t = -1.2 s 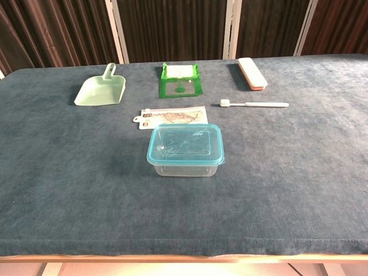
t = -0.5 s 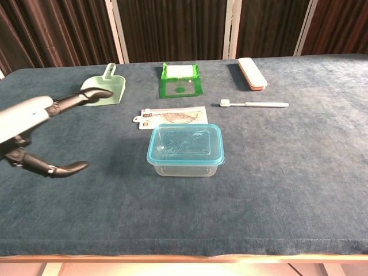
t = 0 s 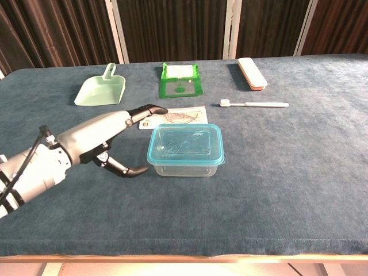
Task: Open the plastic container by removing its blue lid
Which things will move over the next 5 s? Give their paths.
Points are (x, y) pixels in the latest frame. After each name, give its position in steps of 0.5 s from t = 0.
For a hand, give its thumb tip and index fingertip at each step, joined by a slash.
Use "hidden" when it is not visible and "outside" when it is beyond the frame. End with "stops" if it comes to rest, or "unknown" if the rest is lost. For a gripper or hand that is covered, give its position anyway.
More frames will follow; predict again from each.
blue plastic lid: (186, 144) (186, 144) (187, 143) (195, 148) (207, 159) (206, 157) (206, 158) (206, 158) (205, 158) (204, 158) (204, 154)
clear plastic container: (186, 152) (186, 152) (187, 150) (195, 156) (206, 166) (206, 164) (206, 164) (205, 165) stops
left hand: (148, 168)/(167, 112) (161, 169)/(180, 117) (167, 170)/(185, 121) (175, 176)/(193, 125) (185, 186)/(205, 131) (184, 185)/(204, 130) (184, 186)/(204, 131) (184, 187)/(204, 132) stops
right hand: outside outside outside outside (338, 168)/(289, 90) (258, 195)/(232, 163) (242, 188)/(226, 167) (242, 188)/(228, 167) (240, 185)/(227, 166) (238, 181)/(224, 161) (232, 170)/(219, 148)

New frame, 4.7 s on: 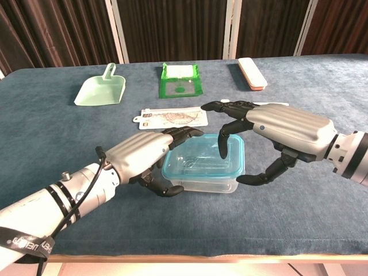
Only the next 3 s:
blue plastic lid: (204, 157) (204, 152) (211, 146) (222, 120) (260, 71) (286, 126) (292, 158)
clear plastic container: (204, 165) (204, 167) (214, 168) (223, 175) (228, 185) stops
left hand: (183, 188)/(203, 133) (183, 190)/(204, 135) (186, 187)/(207, 129) (182, 174)/(201, 114) (148, 152)/(169, 91) (76, 138)/(93, 83) (12, 136)/(31, 78)
right hand: (237, 179)/(224, 158) (228, 163)/(216, 141) (221, 152)/(217, 139) (223, 121)/(223, 112) (260, 71)/(260, 60) (294, 128)/(266, 103) (352, 182)/(292, 124)

